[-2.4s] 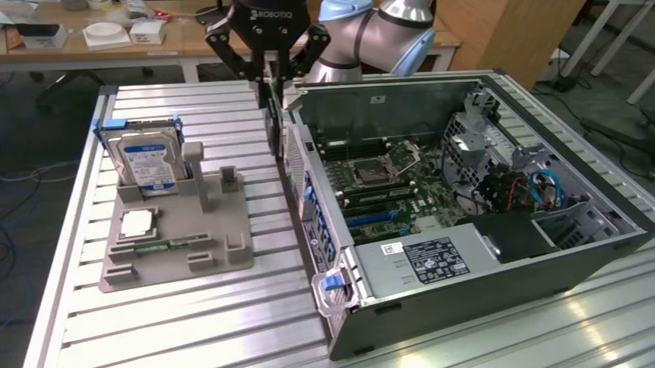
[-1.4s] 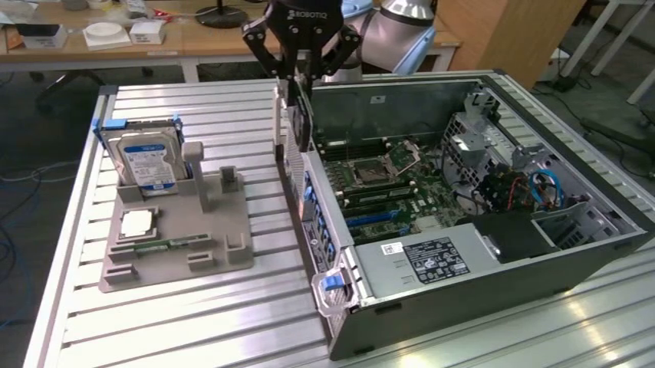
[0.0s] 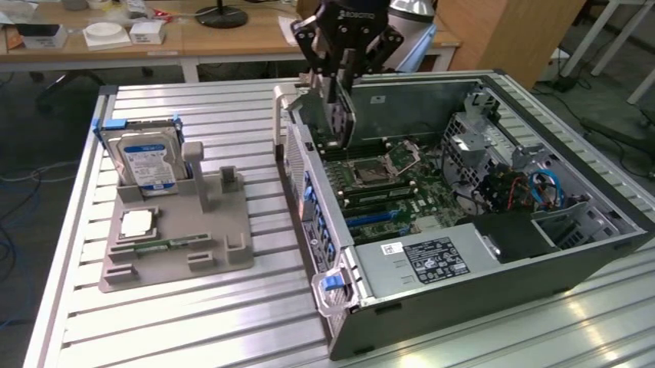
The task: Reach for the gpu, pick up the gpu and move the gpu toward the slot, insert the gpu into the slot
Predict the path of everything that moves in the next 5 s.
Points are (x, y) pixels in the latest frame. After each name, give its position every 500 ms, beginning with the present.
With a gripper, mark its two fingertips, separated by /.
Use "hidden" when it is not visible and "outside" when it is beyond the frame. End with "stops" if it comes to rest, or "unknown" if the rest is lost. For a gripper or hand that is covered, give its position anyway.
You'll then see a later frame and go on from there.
graphics card: (338, 107) (352, 106) (362, 105) (370, 104) (383, 103) (395, 101) (402, 100) stops
gripper: (341, 99)/(329, 100) (354, 98)/(342, 99) (363, 98)/(352, 98) (372, 97)/(361, 97) (385, 96)/(374, 96) (399, 95)/(388, 95) (406, 94)/(396, 95) (411, 94)/(400, 94) stops

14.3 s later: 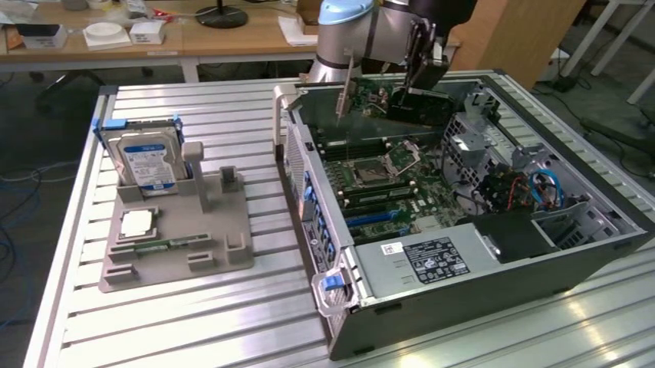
graphics card: (397, 103) (397, 105) (397, 106) (397, 108) (397, 110) (397, 114) (397, 117) (396, 120) (395, 123) (394, 127) (394, 130)
gripper: (406, 97)/(407, 104) (406, 99)/(408, 106) (407, 100)/(410, 107) (407, 102)/(410, 109) (407, 104)/(411, 111) (407, 106)/(411, 113) (407, 110)/(411, 117) (406, 112)/(410, 119) (403, 115)/(407, 122) stops

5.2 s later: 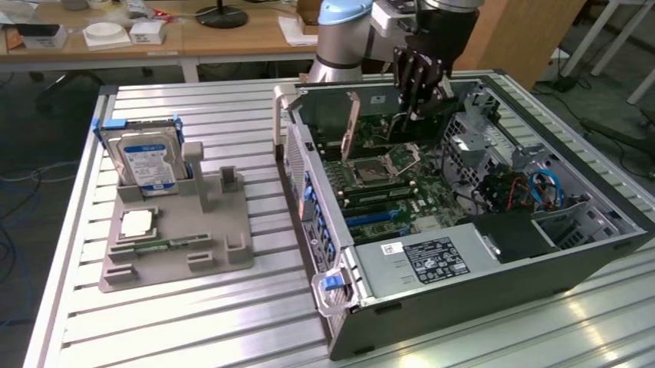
graphics card: (394, 132) (394, 136) (394, 139) (394, 142) (393, 144) (393, 147) (394, 152) (394, 158) (394, 163) (394, 167) (394, 170)
gripper: (403, 121)/(408, 128) (402, 126)/(407, 133) (402, 130)/(406, 137) (402, 132)/(406, 139) (402, 134)/(407, 141) (402, 138)/(406, 145) (404, 142)/(408, 149) (405, 149)/(409, 156) (404, 154)/(408, 162) (403, 157)/(407, 165) (402, 160)/(406, 167)

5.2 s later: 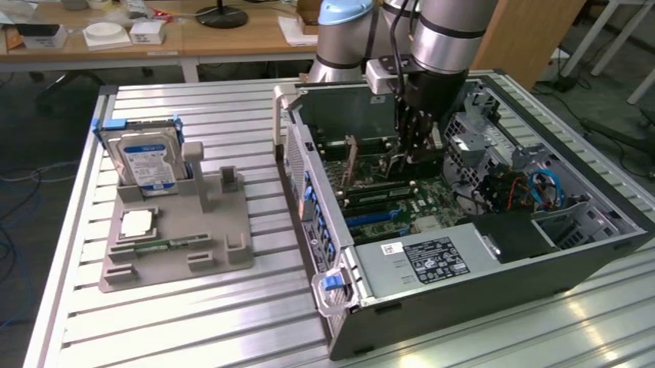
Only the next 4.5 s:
graphics card: (394, 171) (394, 173) (394, 175) (392, 177) (390, 179) (388, 182) (386, 184) (382, 186) stops
gripper: (402, 161)/(406, 168) (403, 164)/(407, 171) (402, 166)/(406, 173) (401, 169)/(405, 176) (399, 170)/(403, 177) (398, 173)/(402, 180) (394, 175)/(398, 182) (391, 176)/(395, 183) stops

